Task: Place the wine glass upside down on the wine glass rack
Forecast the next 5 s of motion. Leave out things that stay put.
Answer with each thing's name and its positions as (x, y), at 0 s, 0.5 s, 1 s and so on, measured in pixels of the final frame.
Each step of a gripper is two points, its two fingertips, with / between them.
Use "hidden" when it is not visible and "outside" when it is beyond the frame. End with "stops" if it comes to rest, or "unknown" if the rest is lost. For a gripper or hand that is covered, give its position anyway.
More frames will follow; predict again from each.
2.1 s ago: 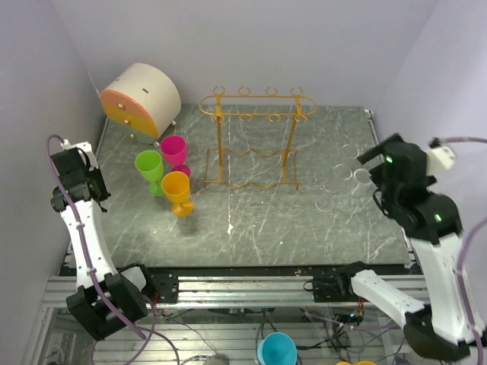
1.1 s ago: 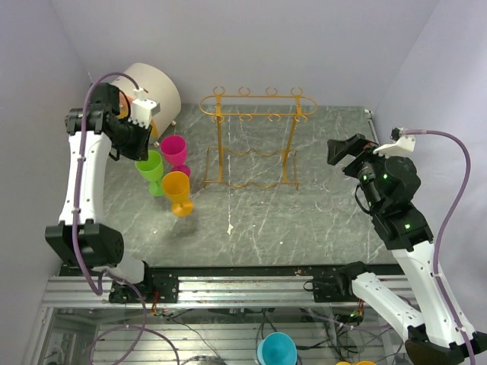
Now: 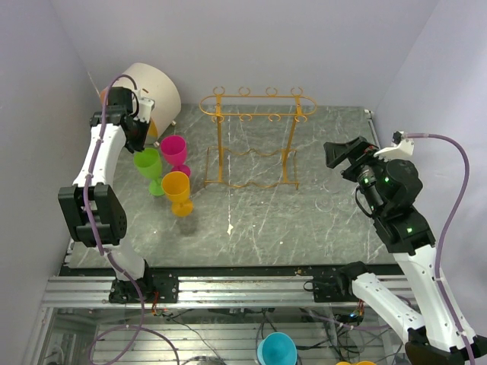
green wine glass: (150, 169) (150, 168) (151, 168) (132, 118) (142, 87) (157, 87) (161, 94) (166, 100) stops
robot's left gripper: (138, 148)/(143, 150) (138, 154)/(143, 155) (141, 160)/(141, 160) (90, 101)/(90, 101) (128, 91)/(128, 91) (127, 94)/(127, 94) (137, 101)/(137, 101) (140, 104)/(140, 104) (144, 105)/(144, 105) (144, 108)/(144, 108) (144, 110)/(144, 110)
robot's right gripper: (327, 143)/(349, 153) (324, 143)/(346, 153) (324, 145)/(346, 155) (332, 123)/(351, 120) (273, 108)/(272, 105) (214, 111)/(209, 102) (202, 86)/(195, 75) (191, 84)/(184, 75) (176, 86)/(169, 80) (179, 82)/(175, 80) (182, 82)/(178, 81)

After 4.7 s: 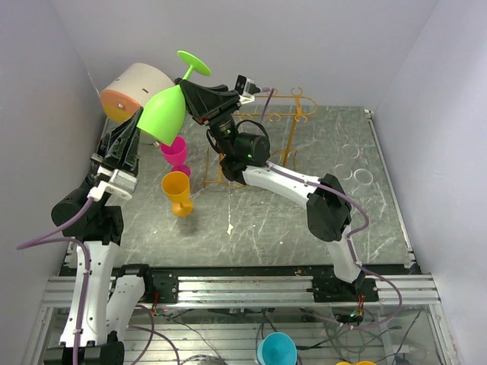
green wine glass: (168, 105) (164, 102) (191, 85) (301, 66) (340, 77) (327, 85) (314, 93) (303, 98) (298, 101) (297, 105) (278, 128)
robot's left gripper: (144, 109)/(144, 109) (139, 100)/(145, 104) (136, 115)/(151, 126) (138, 132)/(153, 138) (139, 144)/(153, 149) (145, 152)/(158, 158) (147, 155)/(160, 161) (152, 157)/(165, 164) (154, 159)/(167, 165) (154, 159)/(167, 166) (156, 164)/(168, 171)
robot's right gripper: (180, 81)/(177, 80) (178, 78)/(176, 77) (203, 56)/(205, 55) (317, 43)/(322, 42) (346, 56)/(350, 56) (323, 71)/(325, 69) (309, 85)/(311, 83) (299, 88)/(300, 86) (293, 93)/(294, 90) (293, 98)/(294, 95) (294, 107)/(298, 96)

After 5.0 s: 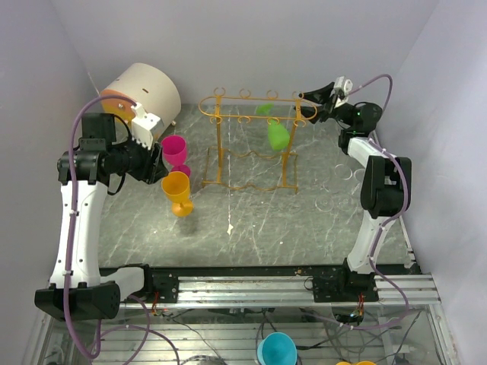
green wine glass: (275, 130) (245, 132) (224, 134) stops
pink wine glass: (176, 155) (176, 155) (176, 155) (176, 155) (176, 155) (174, 156) (163, 125) (160, 90) (163, 57) (165, 68) (173, 79)
robot's left gripper: (157, 165)/(169, 172) (157, 169)/(168, 177) (149, 166)/(167, 175) (147, 140)/(165, 145) (155, 142)/(168, 145) (160, 145)/(163, 145) (162, 138)/(162, 138) (97, 46)/(97, 46) (134, 60)/(134, 60) (131, 80)/(131, 80) (141, 88)/(141, 88)
robot's right gripper: (295, 107)/(299, 96) (303, 106)/(308, 95) (332, 88)/(344, 81) (354, 100)/(382, 105) (349, 118)/(371, 124) (346, 123)/(369, 127) (351, 113)/(375, 115) (344, 85)/(346, 77) (255, 71)/(244, 65) (208, 70)/(199, 71) (191, 64)/(181, 64)

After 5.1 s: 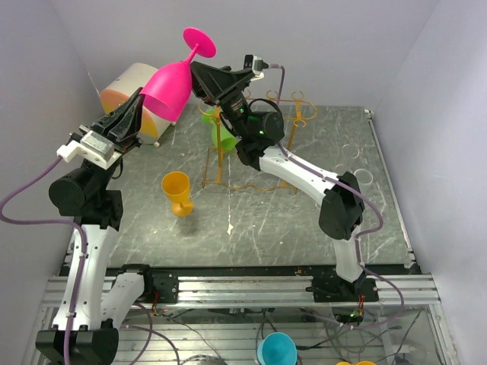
pink wine glass: (174, 81) (177, 83) (177, 83) (250, 67) (323, 52) (370, 51) (328, 81) (309, 96) (299, 100) (295, 106) (297, 111)
robot's left gripper: (142, 89)/(142, 89) (144, 91)/(144, 91) (144, 91)/(145, 91) (112, 84)/(148, 101) (119, 118)/(152, 132) (125, 138)/(154, 149) (134, 147)/(159, 157) (140, 153)/(164, 162) (144, 154)/(168, 163) stops
robot's right gripper: (192, 62)/(181, 62) (191, 60)/(187, 60) (191, 59)/(188, 59) (207, 27)/(207, 27) (332, 2)/(335, 2) (379, 40)/(382, 40) (329, 68)/(331, 67) (308, 84)/(309, 82) (293, 92)/(295, 90) (293, 97)/(294, 94) (295, 100)/(296, 98)

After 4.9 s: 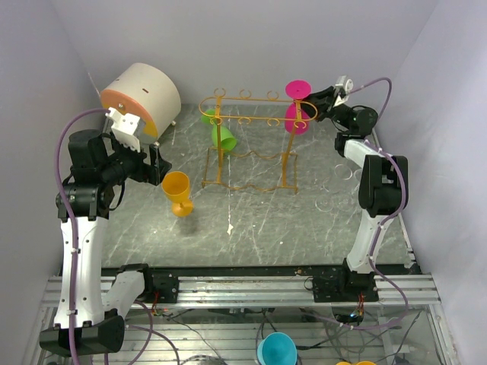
orange wine glass: (177, 192) (177, 192) (177, 192) (177, 192) (177, 192) (177, 192) (177, 192) (177, 192) (176, 190) (169, 170) (126, 97)
robot's left gripper: (146, 154)/(170, 163) (146, 154)/(170, 163) (146, 153)/(170, 162) (139, 147)/(164, 154) (138, 159)/(162, 169) (141, 163)/(162, 172) (152, 164)/(167, 172) (161, 175)/(171, 180) (163, 180)/(166, 181) (161, 171)/(161, 171) (97, 91)/(97, 91)
robot's right gripper: (295, 100)/(296, 97) (296, 105)/(297, 102) (295, 114)/(299, 106) (302, 116)/(311, 99) (317, 103)/(340, 85) (341, 111)/(372, 105) (357, 129)/(381, 136) (359, 131)/(382, 141) (356, 133)/(380, 142) (359, 123)/(384, 131) (318, 76)/(322, 73)

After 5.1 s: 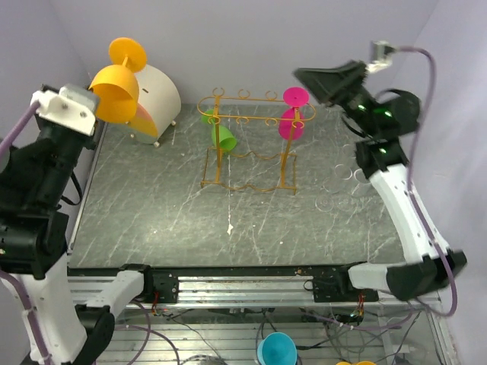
pink wine glass: (292, 116) (292, 116) (292, 116) (291, 116) (291, 116) (291, 116) (301, 141) (296, 132) (288, 135) (292, 135) (294, 137)
orange wine glass: (118, 83) (146, 95) (152, 103) (159, 109) (162, 112) (161, 110) (159, 97) (172, 90) (205, 85) (251, 122) (276, 184)
gold wire glass rack: (253, 143) (253, 143) (253, 143) (253, 143) (253, 143) (253, 143) (250, 160) stops
robot's left gripper: (94, 85)/(94, 85) (116, 110)/(116, 110) (122, 120)/(122, 120) (130, 124)/(130, 124) (132, 125)/(132, 125) (131, 125)/(131, 125) (128, 107)/(142, 116) (136, 136)/(154, 150) (139, 140)/(156, 152) (138, 148)/(160, 162) (129, 151)/(156, 162)
robot's right gripper: (295, 71)/(297, 70) (205, 94)/(199, 100) (179, 92)/(171, 96) (183, 84)/(173, 85) (172, 88)/(166, 89) (169, 85)/(168, 85) (176, 66)/(176, 66) (183, 63)/(184, 63) (208, 54)/(209, 54) (259, 99)/(260, 98) (285, 174)/(287, 173)

